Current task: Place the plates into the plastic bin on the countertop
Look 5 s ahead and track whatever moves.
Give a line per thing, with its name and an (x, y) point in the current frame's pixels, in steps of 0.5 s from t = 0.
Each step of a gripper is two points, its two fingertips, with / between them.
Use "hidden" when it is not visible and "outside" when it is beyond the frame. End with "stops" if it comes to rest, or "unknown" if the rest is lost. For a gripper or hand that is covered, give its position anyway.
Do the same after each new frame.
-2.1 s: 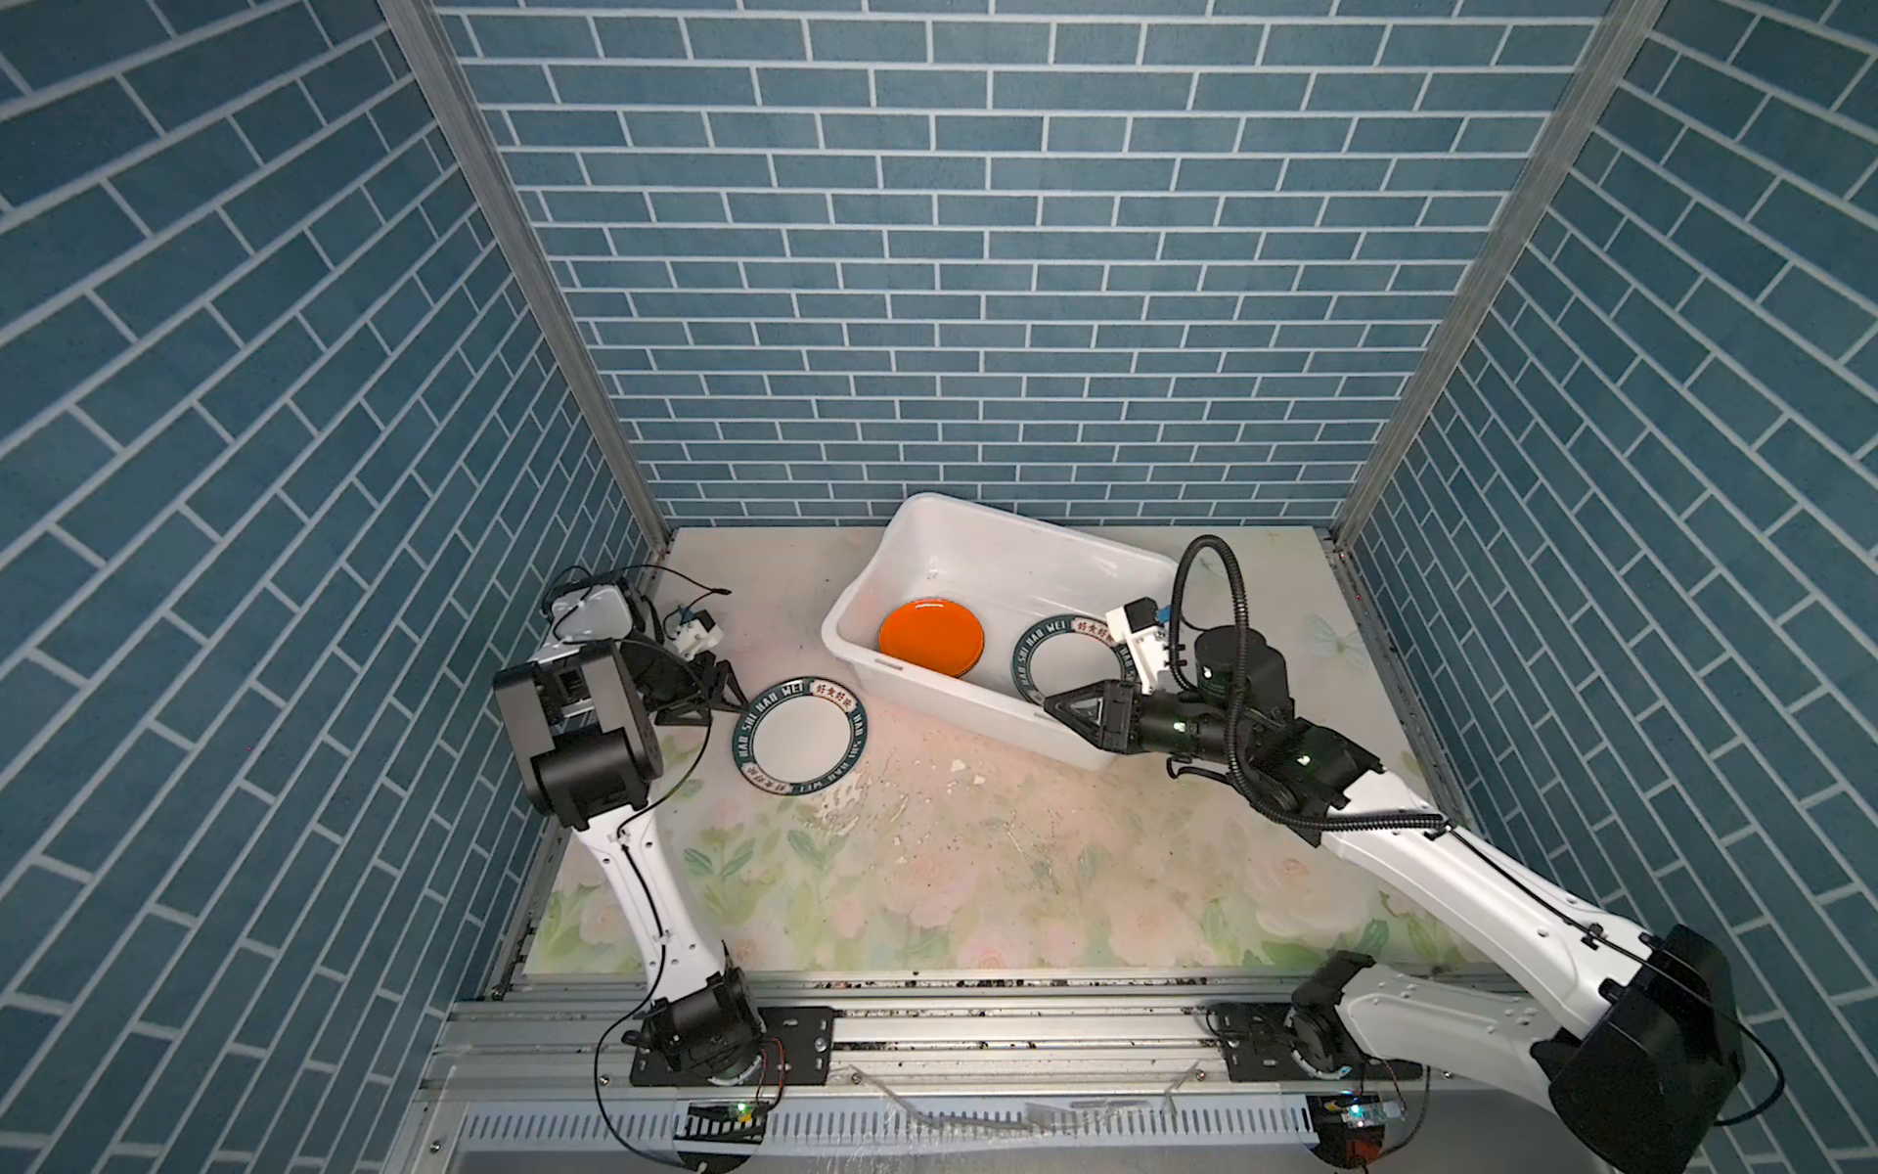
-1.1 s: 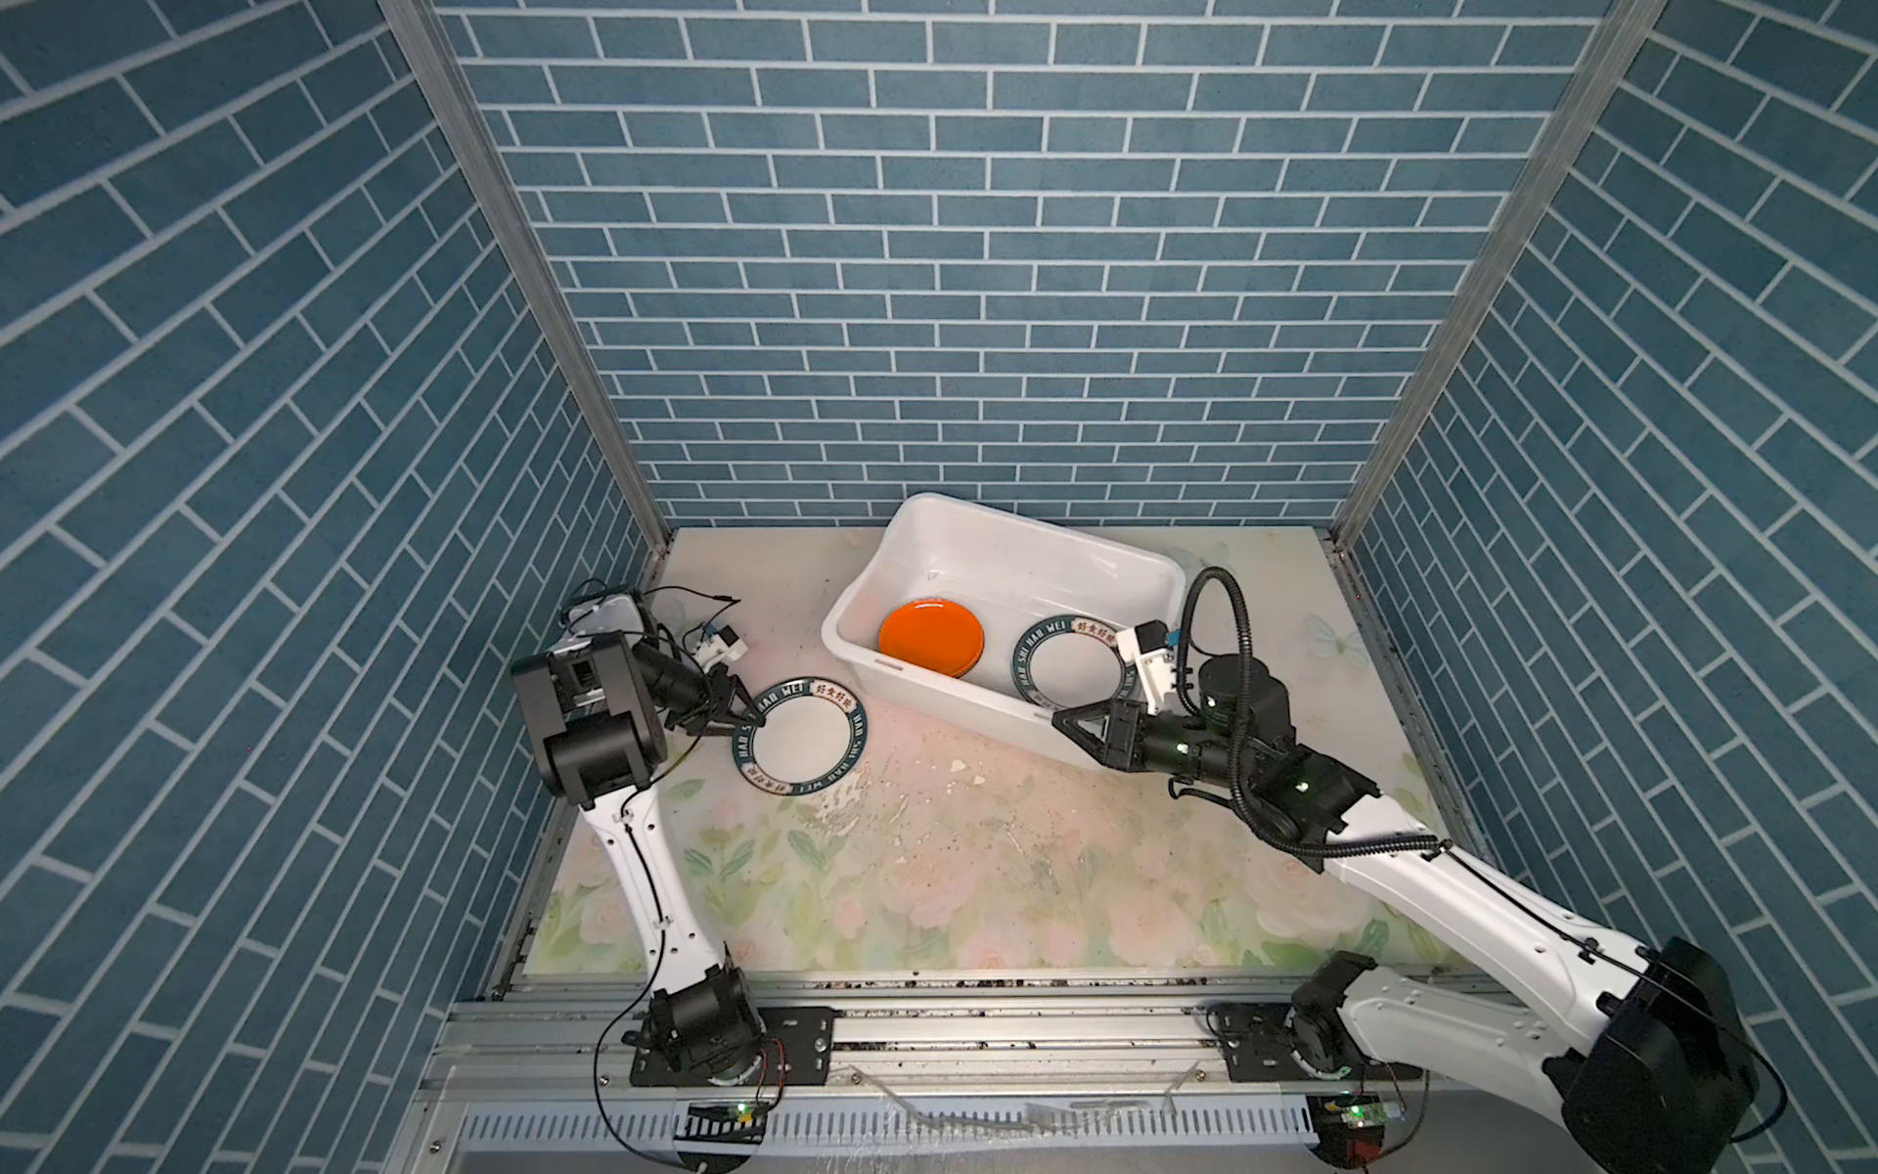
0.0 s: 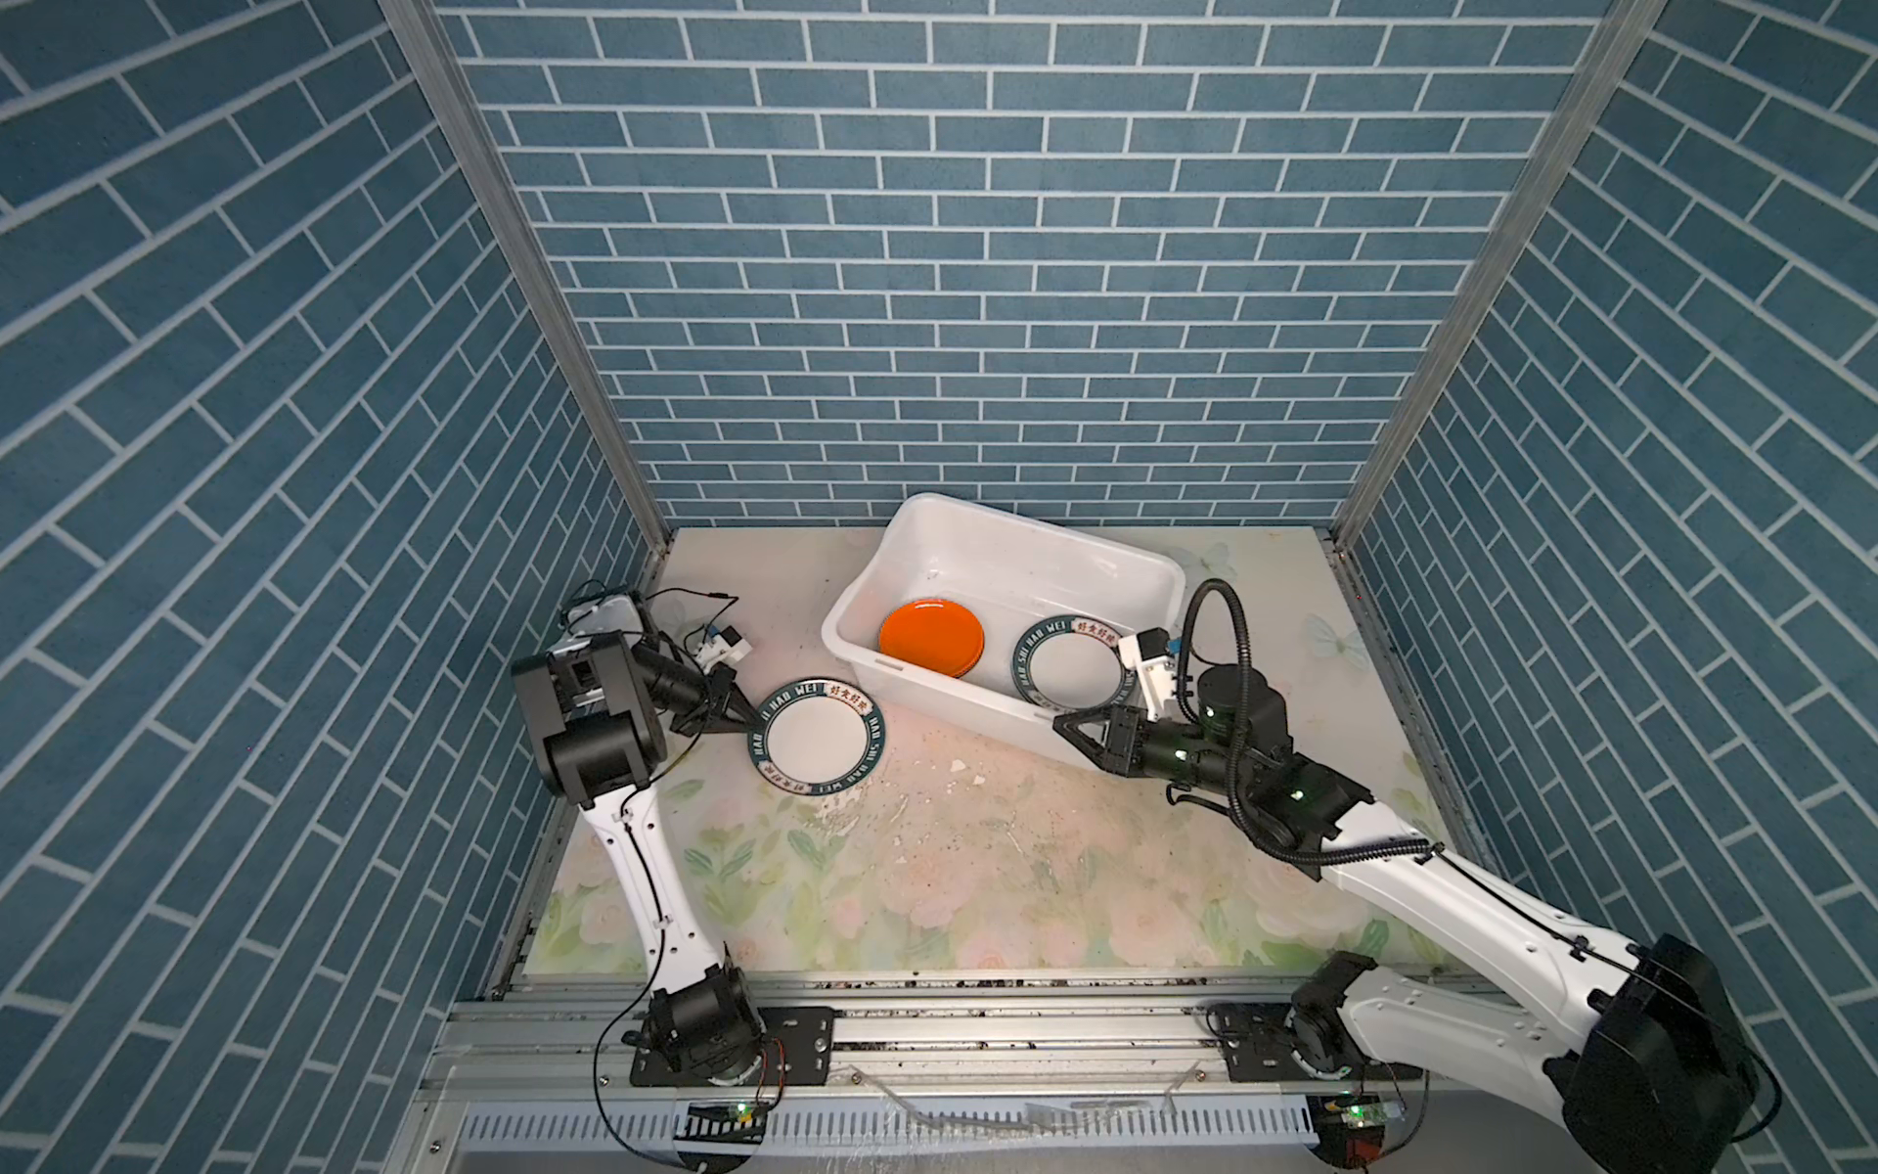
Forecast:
white plate with green lettered rim: (816, 737) (793, 720) (757, 704) (725, 616) (777, 585) (854, 578) (927, 578) (986, 588) (1024, 614) (1055, 635) (1063, 640)
robot's left gripper: (761, 728)/(763, 726) (737, 701)/(740, 700) (697, 681)/(701, 681) (663, 595)/(668, 595) (687, 562)/(691, 562) (824, 563)/(828, 564) (892, 552)/(896, 553) (935, 560)/(938, 561) (983, 578)/(987, 579) (1007, 610)/(1009, 610) (1015, 614)/(1018, 615)
robot's right gripper: (1054, 723)/(1064, 724) (1054, 722)/(1063, 723) (1045, 726)/(1054, 727) (1029, 707)/(1038, 708) (1029, 697)/(1038, 698) (1099, 680)/(1109, 680) (1138, 650)/(1150, 655) (1201, 626)/(1213, 636) (1220, 631)/(1232, 642) stops

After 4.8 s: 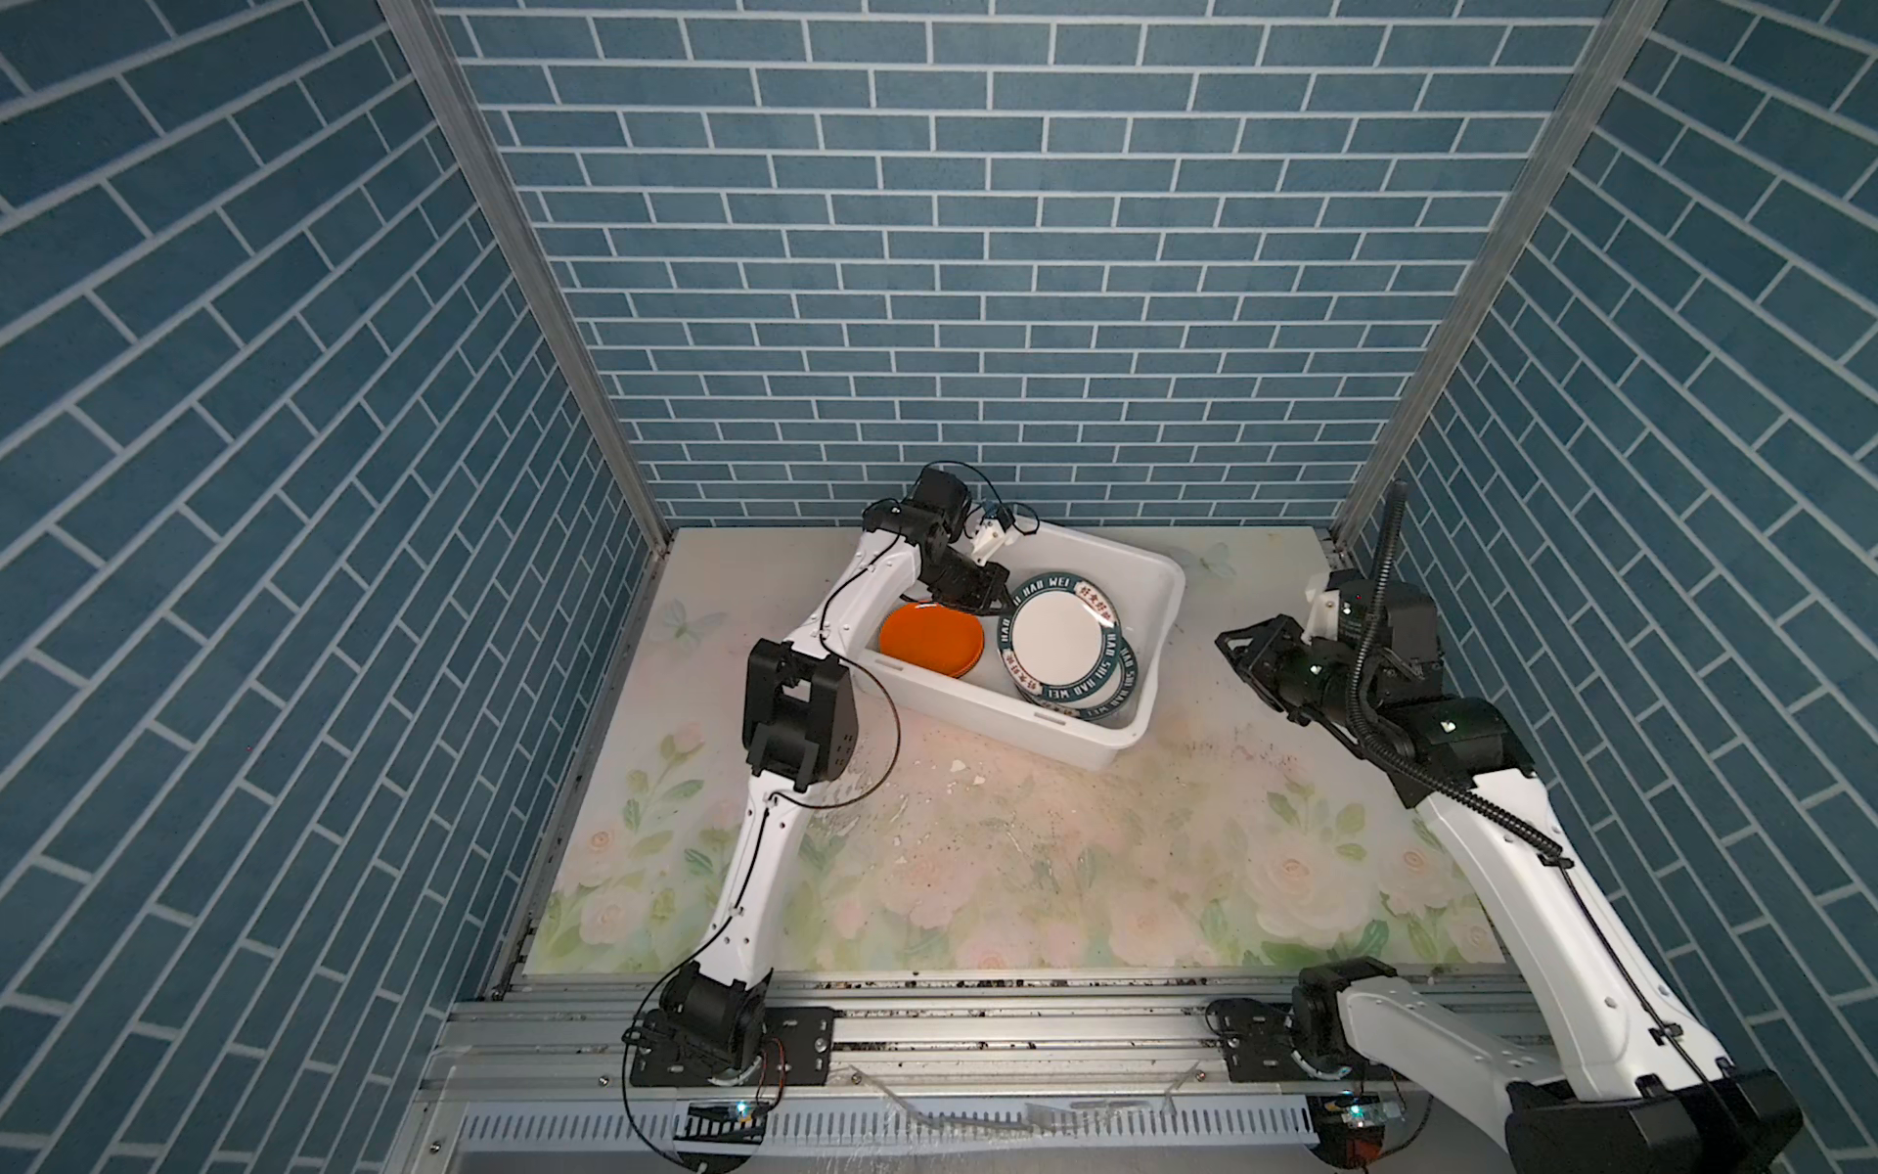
robot's left gripper: (1011, 609)/(1014, 610) (1022, 620)/(1024, 621) (1026, 622)/(1031, 623) (1025, 623)/(1032, 625) (1021, 625)/(1033, 628) (1018, 628)/(1033, 632) (1018, 642)/(1037, 647) (1016, 642)/(1045, 650) (1010, 638)/(1044, 651) (982, 551)/(1025, 587) (806, 480)/(875, 510)
robot's right gripper: (1222, 638)/(1233, 650) (1220, 644)/(1232, 657) (1219, 647)/(1231, 660) (1219, 654)/(1231, 666) (1219, 655)/(1231, 667) (1219, 661)/(1230, 674) (1220, 668)/(1231, 681) (1221, 667)/(1232, 680) (1220, 663)/(1232, 677) (1222, 636)/(1252, 667) (1240, 595)/(1304, 628)

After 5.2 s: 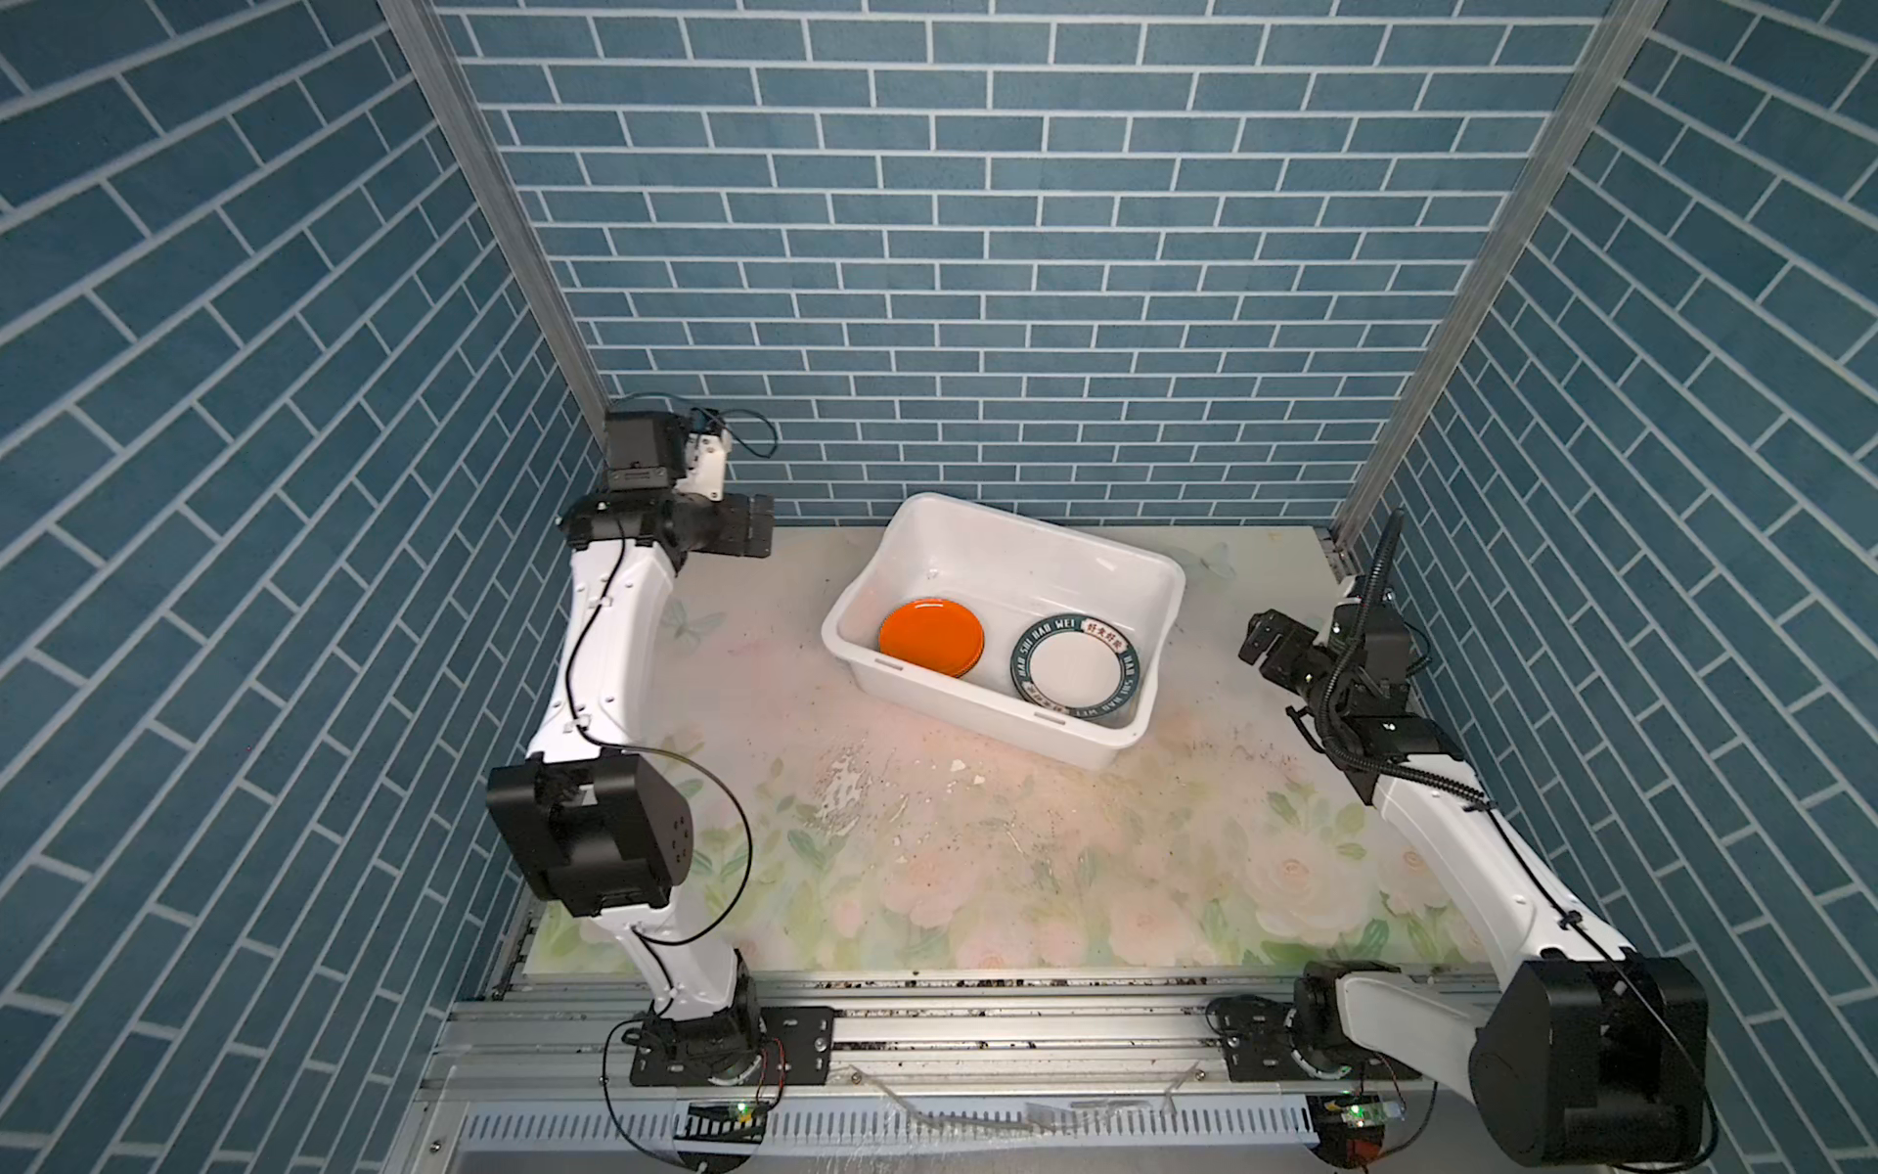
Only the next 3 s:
robot's left gripper: (695, 514)/(773, 523) (666, 597)/(744, 592) (689, 667)/(764, 662) (694, 679)/(766, 673) (730, 715)/(797, 714) (742, 696)/(811, 702) (744, 691)/(812, 697)
robot's right gripper: (1257, 619)/(1321, 652) (1293, 640)/(1362, 672) (1310, 706)/(1379, 739) (1301, 700)/(1366, 728) (1301, 698)/(1366, 724) (1294, 706)/(1359, 730) (1242, 695)/(1310, 702)

